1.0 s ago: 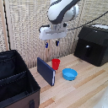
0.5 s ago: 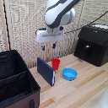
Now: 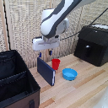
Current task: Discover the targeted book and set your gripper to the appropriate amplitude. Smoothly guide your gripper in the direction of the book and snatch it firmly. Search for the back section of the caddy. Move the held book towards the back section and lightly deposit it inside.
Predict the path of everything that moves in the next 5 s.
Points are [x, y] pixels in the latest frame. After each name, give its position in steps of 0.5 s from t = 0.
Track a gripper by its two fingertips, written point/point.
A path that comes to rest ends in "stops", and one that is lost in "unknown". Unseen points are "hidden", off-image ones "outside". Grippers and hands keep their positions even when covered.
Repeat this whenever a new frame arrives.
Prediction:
dark blue book: [46, 71] [46, 71] [46, 71] [46, 71] [45, 71] [46, 62] [50, 50] [50, 42] [50, 33] [46, 28] [38, 28]
gripper: [51, 54]/[41, 56] [51, 62]/[42, 64] [50, 67]/[41, 69] [49, 67]/[42, 69] [46, 67]/[44, 68] [46, 57]/[44, 58] [51, 46]/[49, 46] [53, 38]/[50, 38] [53, 29]/[50, 29] [50, 24]/[47, 24] [42, 24]/[40, 23]

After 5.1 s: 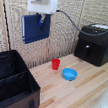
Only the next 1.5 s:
dark blue book: [36, 28] [25, 34] [14, 40] [7, 44]
gripper: [39, 25]/[37, 25] [26, 33]/[24, 33] [14, 38]/[12, 37] [3, 43]/[1, 43]

